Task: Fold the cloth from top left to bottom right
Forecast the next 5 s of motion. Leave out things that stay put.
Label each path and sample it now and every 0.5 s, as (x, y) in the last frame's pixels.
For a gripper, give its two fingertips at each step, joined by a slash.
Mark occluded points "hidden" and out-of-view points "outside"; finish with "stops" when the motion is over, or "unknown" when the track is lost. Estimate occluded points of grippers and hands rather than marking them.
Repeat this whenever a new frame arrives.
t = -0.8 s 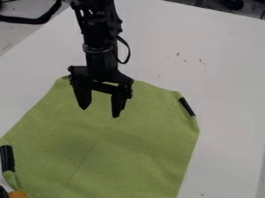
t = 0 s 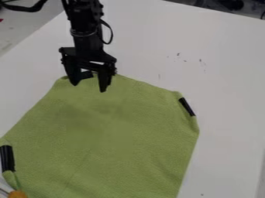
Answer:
green cloth: (104, 146) (104, 146) (102, 144) (100, 141) (99, 138) (97, 134) (100, 139) (103, 146) stops
black robot gripper: (75, 85)/(102, 92) (75, 74)/(97, 81) (79, 73)/(94, 77) (85, 73)/(91, 75) (87, 70)/(93, 72) (90, 67)/(95, 69) (99, 90)/(104, 92) (107, 117)/(114, 119) (105, 117)/(128, 125) (103, 111)/(132, 126) (102, 110)/(132, 126)

